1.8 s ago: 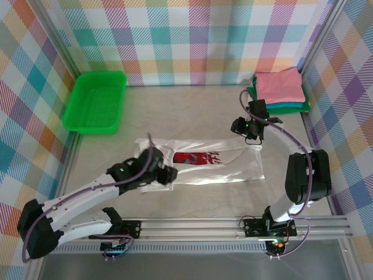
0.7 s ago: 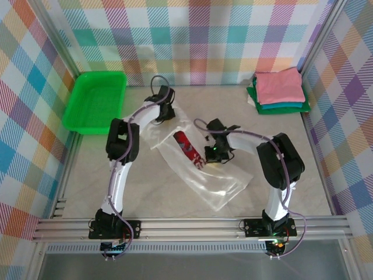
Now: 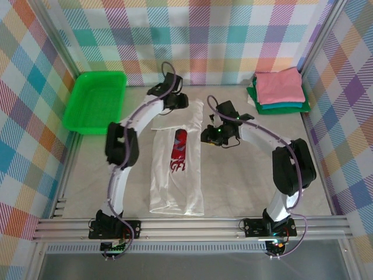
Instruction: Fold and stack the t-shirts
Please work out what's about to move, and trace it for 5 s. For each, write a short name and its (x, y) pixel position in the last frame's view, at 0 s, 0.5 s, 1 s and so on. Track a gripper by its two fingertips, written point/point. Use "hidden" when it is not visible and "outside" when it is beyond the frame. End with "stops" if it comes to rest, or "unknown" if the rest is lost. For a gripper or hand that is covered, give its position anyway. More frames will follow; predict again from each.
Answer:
white t-shirt with red print: (178, 158) (178, 158) (180, 154) (187, 147) (196, 139) stops
robot's left gripper: (179, 104)/(185, 103) (163, 141)/(170, 140) (164, 111)/(169, 109) (175, 107)/(180, 105) (179, 104)/(186, 101) (165, 91)/(177, 87) (159, 169)/(169, 167) (167, 178)/(175, 176) (173, 182)/(180, 181) (175, 185)/(179, 184) (175, 184)/(175, 184)
robot's right gripper: (201, 141)/(206, 142) (198, 131)/(202, 132) (193, 120)/(193, 120) (203, 112)/(203, 113) (208, 104)/(210, 105) (215, 106)/(221, 109) (221, 167)/(228, 170) (218, 177)/(225, 181) (217, 177)/(224, 181) stops

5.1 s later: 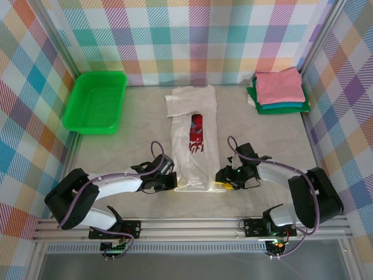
white t-shirt with red print: (196, 139) (196, 143) (195, 146) (195, 148) (195, 140) (195, 133) (195, 126) stops
robot's left gripper: (175, 184)/(175, 184) (173, 183)/(173, 183) (172, 186)/(173, 186) (169, 189)/(170, 189) (170, 155)/(170, 155) (173, 137)/(173, 137) (175, 127)/(176, 127) (171, 119)/(179, 118) (161, 135)/(170, 134) (175, 138)/(176, 138) (170, 151)/(170, 151)
robot's right gripper: (215, 182)/(222, 185) (216, 184)/(216, 184) (213, 190)/(213, 190) (217, 193)/(217, 193) (215, 155)/(215, 155) (216, 138)/(216, 138) (213, 128)/(214, 128) (211, 114)/(216, 116) (213, 127)/(218, 128) (202, 128)/(204, 129) (205, 115)/(206, 115)

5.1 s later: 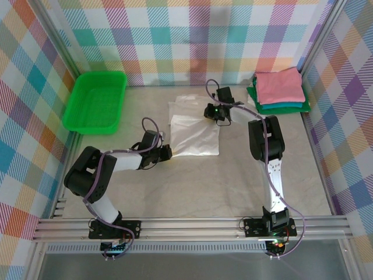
white t-shirt with red print: (195, 125) (194, 126) (194, 127) (191, 133) (188, 136) (188, 136) (188, 136) (188, 138) (188, 144) stops
robot's left gripper: (170, 153)/(170, 153) (168, 154)/(168, 154) (168, 154)/(168, 154) (170, 163)/(170, 163) (168, 167)/(168, 167) (168, 167)/(168, 167) (167, 167)/(167, 167) (166, 166)/(166, 166) (162, 172)/(162, 172) (156, 135)/(156, 135) (154, 119)/(162, 117)
robot's right gripper: (205, 114)/(206, 114) (205, 111)/(208, 112) (210, 156)/(211, 157) (215, 162)/(220, 164) (214, 165)/(221, 168) (211, 163)/(217, 166) (208, 160)/(214, 163) (212, 162)/(212, 162) (219, 168)/(219, 168) (209, 130)/(210, 130) (205, 111)/(211, 114)

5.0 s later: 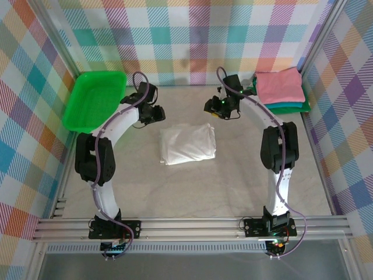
white t-shirt with red print: (188, 144) (188, 144) (191, 142) (193, 143) (193, 143) (194, 143) (192, 143) (196, 140) (221, 123) (255, 95) (274, 82)
robot's left gripper: (154, 119)/(162, 117) (163, 143)/(169, 141) (159, 139)/(165, 137) (173, 151)/(177, 151) (171, 136)/(177, 135) (172, 142)/(178, 141) (172, 142)/(178, 141) (167, 140)/(175, 138) (141, 132)/(154, 128) (145, 140)/(159, 138) (148, 139)/(162, 138)
robot's right gripper: (205, 111)/(211, 114) (199, 136)/(199, 136) (203, 136)/(205, 138) (201, 148)/(203, 150) (212, 130)/(221, 135) (211, 138)/(222, 143) (210, 139)/(215, 141) (208, 137)/(208, 138) (235, 105)/(235, 105) (270, 68)/(270, 68) (288, 66)/(289, 66)

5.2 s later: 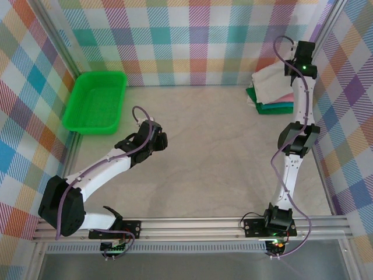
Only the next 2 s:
white t-shirt with red print: (277, 82) (283, 87) stops
robot's left gripper: (148, 140)/(162, 138) (146, 136)/(164, 134) (131, 134)/(153, 130) (108, 148)/(129, 143) (112, 142)/(132, 138)
robot's right gripper: (298, 65)/(298, 65) (292, 77)/(312, 74) (266, 83)/(289, 83) (248, 146)/(268, 148) (247, 136)/(267, 137)

